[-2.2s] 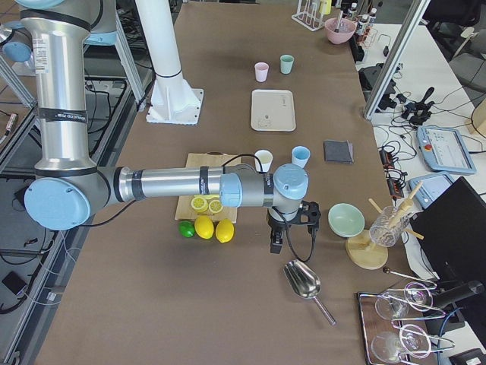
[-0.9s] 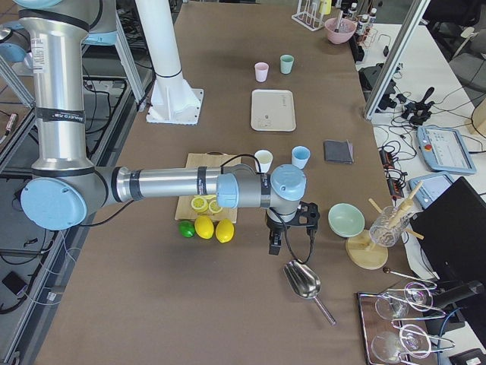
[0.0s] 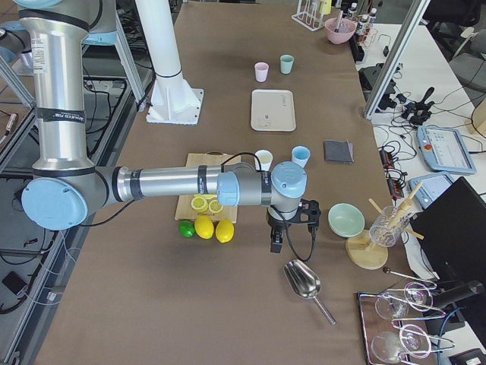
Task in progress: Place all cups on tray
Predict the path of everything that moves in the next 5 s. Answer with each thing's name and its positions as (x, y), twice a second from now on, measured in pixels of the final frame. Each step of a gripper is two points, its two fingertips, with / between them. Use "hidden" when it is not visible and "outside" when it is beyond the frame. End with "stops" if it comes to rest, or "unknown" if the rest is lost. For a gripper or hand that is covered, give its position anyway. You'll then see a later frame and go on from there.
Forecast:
cream cup: (263, 161) (263, 161) (263, 161) (263, 161) (263, 161) (263, 161) (263, 161) (262, 158) (262, 147) (263, 129) (265, 112)
robot's right gripper: (276, 222)/(274, 247) (277, 219)/(275, 245) (280, 197)/(281, 222) (280, 159)/(282, 179) (269, 147)/(270, 165) (263, 151)/(264, 168) (262, 156)/(263, 171) (261, 163)/(261, 167) (263, 152)/(263, 152) (268, 124)/(268, 124) (265, 113)/(265, 114)

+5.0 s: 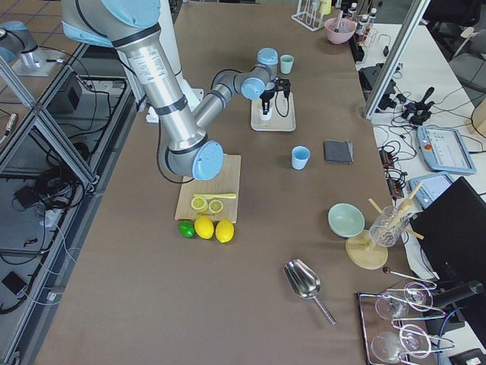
pink cup: hidden hidden hidden hidden (261, 72) (261, 72) (261, 72) (262, 73) (264, 78) (266, 83) (267, 88)
robot's left gripper: outside outside/(284, 4) (277, 12)/(279, 17) (272, 19)/(274, 24) (263, 36)/(265, 42) (262, 53)/(263, 60) (260, 61)/(261, 67) (260, 67)/(260, 67) (262, 66)/(262, 66) (266, 75)/(266, 76) (265, 85)/(265, 85)
robot's right gripper: (265, 113)/(265, 114) (262, 115)/(262, 116) (262, 116)/(262, 117) (263, 110)/(263, 118) (274, 102)/(272, 116) (283, 106)/(282, 121) (287, 110)/(286, 126) (289, 118)/(290, 133) (292, 127)/(294, 143) (294, 135)/(295, 151) (293, 139)/(295, 156)

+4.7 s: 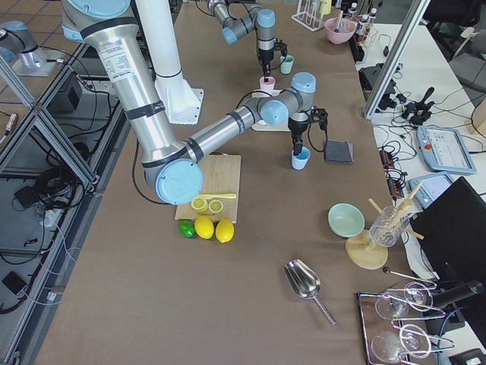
blue cup: (300, 157) (300, 157) (300, 157) (300, 157) (300, 157) (299, 156) (296, 149) (293, 132) (290, 112) stops
robot's left gripper: (266, 80)/(266, 80) (266, 88)/(266, 88) (265, 85)/(266, 89) (262, 73)/(264, 81) (262, 66)/(264, 74) (267, 56)/(269, 64) (276, 45)/(276, 53) (285, 35)/(285, 43) (291, 25)/(290, 34) stops
robot's right gripper: (293, 138)/(295, 154) (293, 140)/(295, 156) (293, 142)/(295, 158) (293, 146)/(295, 162) (297, 153)/(299, 169) (295, 157)/(298, 172) (294, 153)/(295, 157) (297, 133)/(297, 134) (290, 114)/(290, 114) (287, 113)/(287, 114) (289, 106)/(288, 118)

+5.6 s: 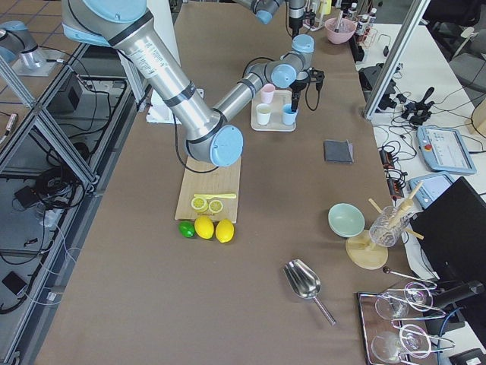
green cup: hidden hidden hidden hidden (292, 64) (290, 69) hidden hidden hidden (286, 91) (286, 91)
robot's left gripper: (294, 41)/(294, 49) (287, 50)/(286, 58) (285, 57)/(284, 60) (289, 57)/(289, 57) (293, 57)/(293, 57) (283, 74)/(283, 74) (282, 81)/(283, 82) (284, 84)/(284, 85) (289, 74)/(290, 80) (294, 40)/(294, 48) (297, 5)/(294, 13)
robot's right gripper: (295, 96)/(293, 111) (302, 96)/(300, 111) (305, 98)/(302, 113) (303, 101)/(301, 116) (302, 113)/(301, 130) (301, 122)/(301, 139) (301, 123)/(301, 141) (301, 125)/(301, 142) (301, 127)/(301, 144) (299, 147)/(301, 165) (286, 182)/(288, 204)

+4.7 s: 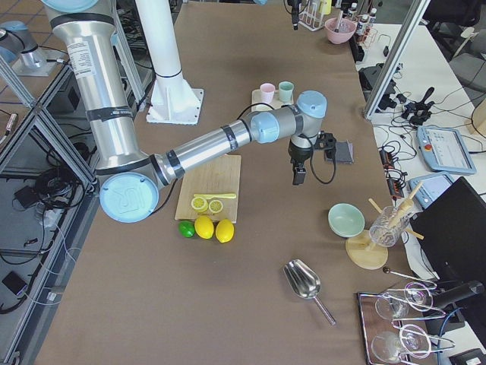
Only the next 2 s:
robot's left gripper: (296, 23)/(295, 30) outside/(290, 3) outside outside outside
robot's right gripper: (293, 162)/(296, 182) (277, 201)/(277, 225) (270, 226)/(270, 252) (267, 231)/(267, 258) (271, 230)/(270, 257)

